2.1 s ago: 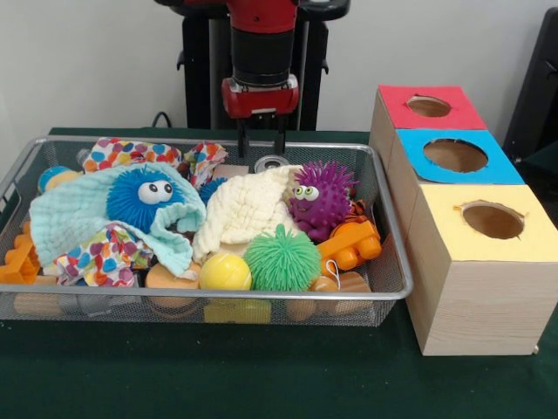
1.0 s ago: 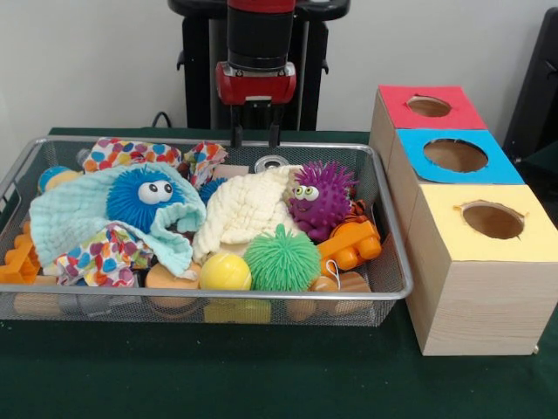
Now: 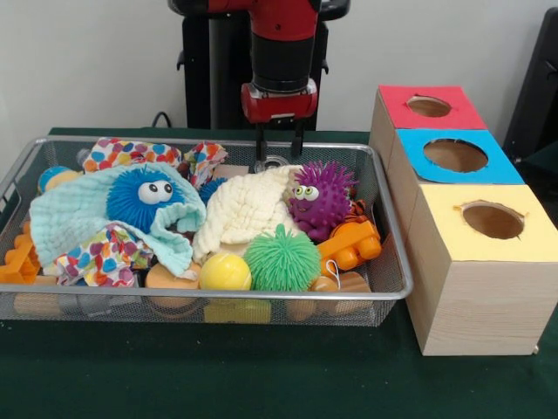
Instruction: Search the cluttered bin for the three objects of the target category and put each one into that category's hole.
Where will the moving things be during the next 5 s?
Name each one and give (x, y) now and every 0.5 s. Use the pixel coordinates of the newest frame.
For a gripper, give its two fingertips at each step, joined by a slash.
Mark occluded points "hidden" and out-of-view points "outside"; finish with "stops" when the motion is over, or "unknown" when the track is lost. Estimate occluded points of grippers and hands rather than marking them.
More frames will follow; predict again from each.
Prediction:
gripper: (289, 156)/(265, 160) (285, 160)/(260, 163) (283, 167)/(258, 170) (284, 174)/(260, 177) (284, 177)/(260, 180) (271, 178)/(271, 178) (270, 177)/(270, 177) (256, 159)/(256, 159) (253, 154)/(253, 154) (253, 154)/(253, 154) (259, 143)/(250, 143)

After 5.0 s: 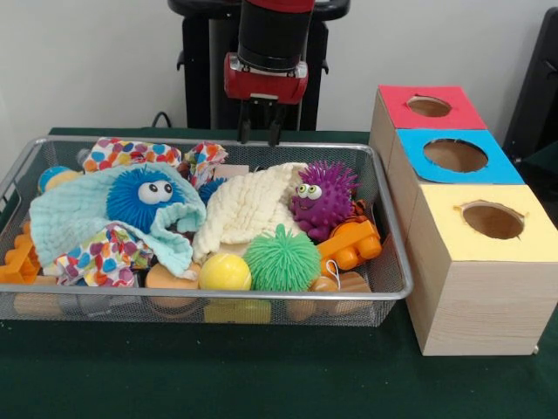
cream cloth: (249, 209) (249, 209) (249, 209) (249, 209) (249, 209) (249, 209) (249, 211) (248, 213) (248, 215) (247, 212) (244, 198)
gripper: (259, 143)/(250, 143) (280, 142)/(249, 139) (278, 149)/(246, 145) (260, 149)/(233, 142) (260, 148)/(236, 140) (270, 167)/(246, 158) (271, 174)/(248, 165) (268, 183)/(245, 174) (263, 187)/(246, 181) (254, 185)/(254, 185) (246, 148)/(246, 148)

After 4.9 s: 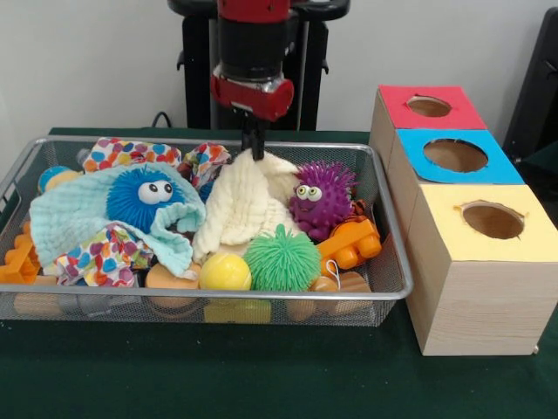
cream cloth: (246, 203) (236, 179) (216, 144) (216, 127) (199, 89) (177, 81) (161, 90) (152, 105) (146, 102) (107, 103) (105, 176)
gripper: (250, 164)/(250, 164) (219, 105)/(219, 105) (202, 73)/(202, 73) (201, 54)/(201, 54) (198, 16)/(198, 16) (168, 3)/(168, 3) (145, 12)/(145, 12) (136, 31)/(136, 31) (128, 27)/(128, 27) (95, 13)/(95, 13) (99, 11)/(66, 9)

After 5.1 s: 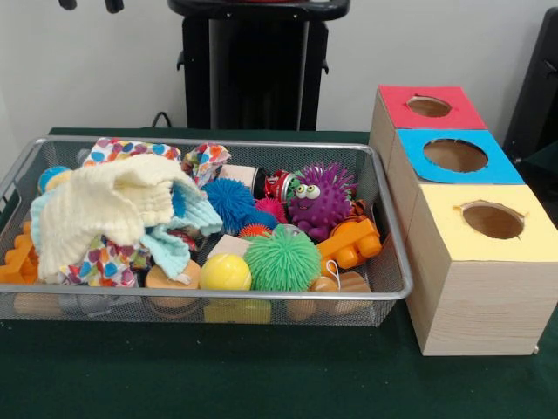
gripper: (102, 10)/(67, 8) (102, 8)/(65, 6) (162, 49)/(120, 47) (265, 66)/(227, 65) (308, 86)/(276, 89) (358, 116)/(340, 127) (371, 126)/(358, 138) (322, 131)/(303, 143) (302, 134)/(282, 145) (313, 141)/(294, 152) (292, 142)/(272, 153)

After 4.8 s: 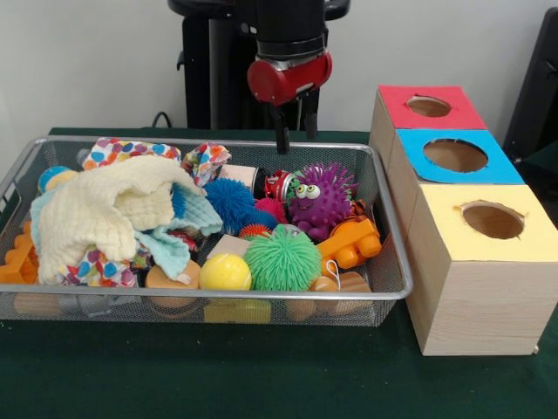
gripper: (308, 141)/(289, 152) (281, 145)/(259, 155) (274, 155)/(251, 166) (298, 165)/(277, 177) (317, 168)/(298, 180) (319, 169)/(298, 182) (304, 170)/(283, 183) (291, 161)/(270, 172) (288, 146)/(268, 156) (287, 152)/(270, 162) (294, 162)/(281, 173)

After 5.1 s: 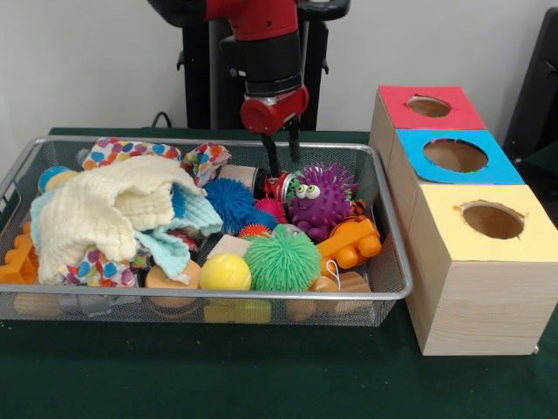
gripper: (295, 164)/(282, 175) (311, 177)/(300, 189) (308, 181)/(297, 192) (303, 178)/(290, 189) (277, 170)/(258, 180) (274, 170)/(255, 180) (302, 170)/(284, 180) (313, 166)/(298, 178) (312, 158)/(299, 170) (293, 152)/(279, 164) (268, 147)/(254, 159)

